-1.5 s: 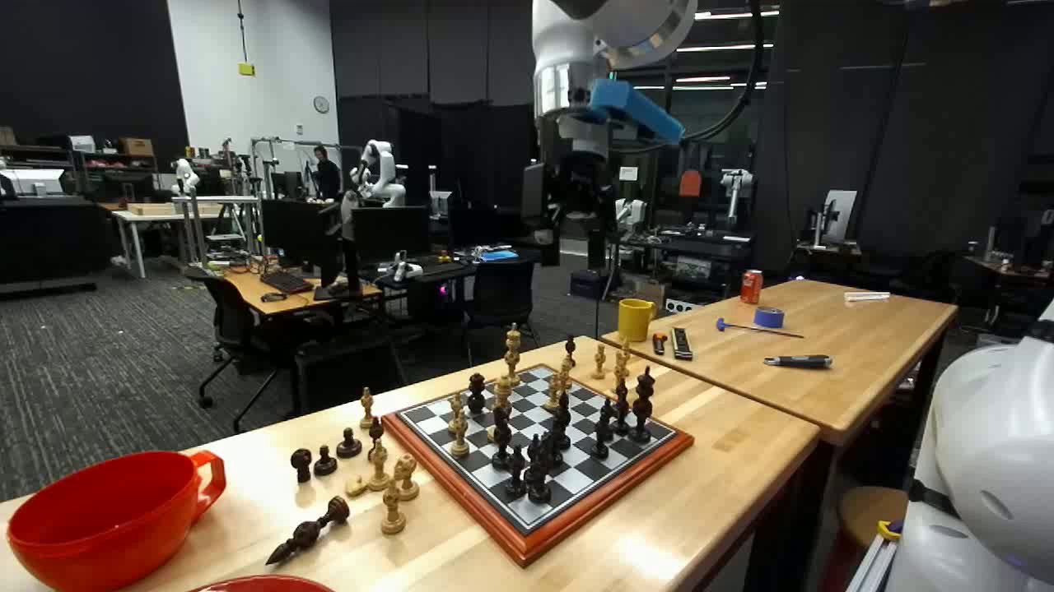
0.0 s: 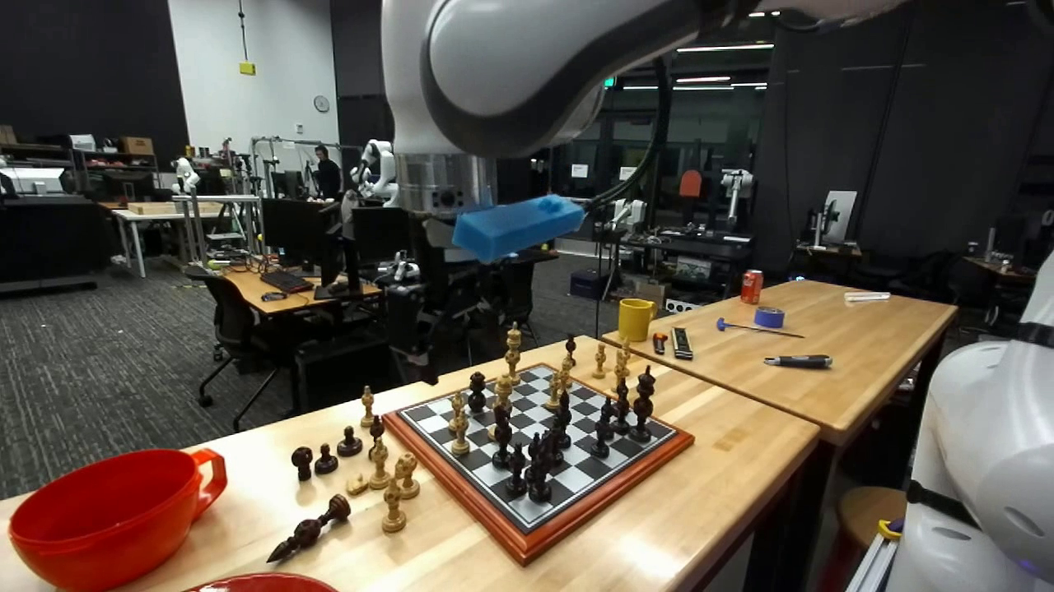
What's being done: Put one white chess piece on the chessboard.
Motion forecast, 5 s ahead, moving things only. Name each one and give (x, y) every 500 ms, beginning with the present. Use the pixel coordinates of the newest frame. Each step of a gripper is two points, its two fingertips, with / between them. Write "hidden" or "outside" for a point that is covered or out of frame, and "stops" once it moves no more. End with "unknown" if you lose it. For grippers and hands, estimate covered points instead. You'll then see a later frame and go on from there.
white chess pawn: (392, 508) (392, 508) (392, 508) (392, 508) (392, 508) (392, 508) (392, 508) (392, 508) (392, 508) (390, 470) (398, 406)
robot gripper: (430, 383)/(483, 352) (422, 399)/(479, 361) (396, 464)/(459, 411) (361, 496)/(425, 440) (347, 501)/(413, 446) (342, 500)/(408, 447) (349, 500)/(415, 454) (360, 506)/(416, 467) (376, 504)/(403, 484) (379, 466)/(398, 452) (387, 401)/(406, 391)

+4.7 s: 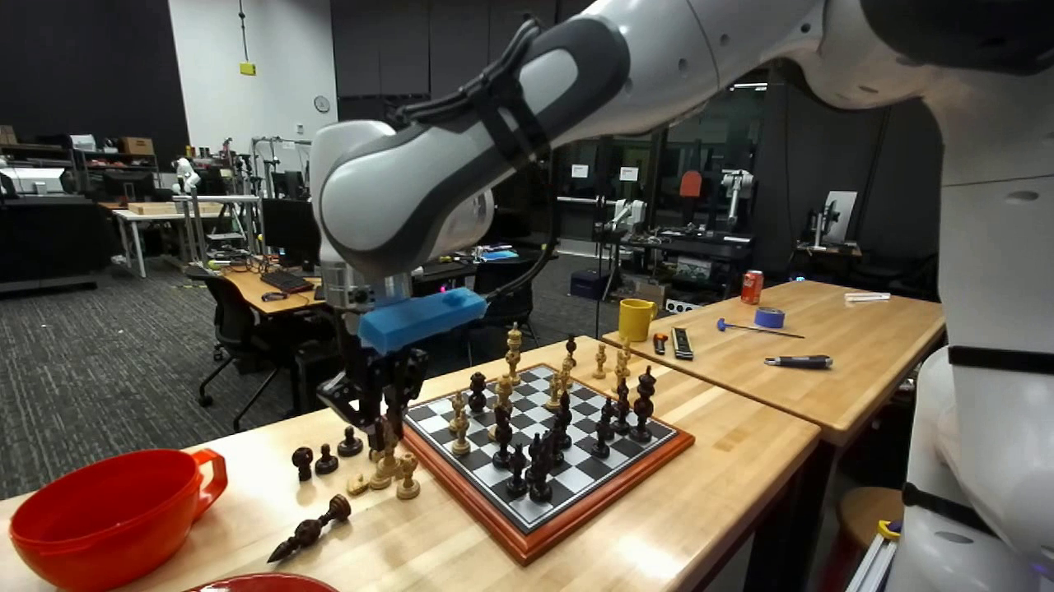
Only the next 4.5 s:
white chess pawn: (389, 452) (402, 388) (415, 358) (428, 340) (458, 332) (484, 340) (491, 358) (494, 373) (496, 380) (494, 382)
robot gripper: (379, 449)/(397, 436) (393, 383)/(411, 373) (407, 352)/(424, 344) (420, 333)/(437, 327) (450, 326)/(466, 321) (474, 332)/(491, 327) (481, 349)/(498, 344) (484, 365)/(501, 360) (486, 372)/(502, 367) (477, 374)/(509, 365)

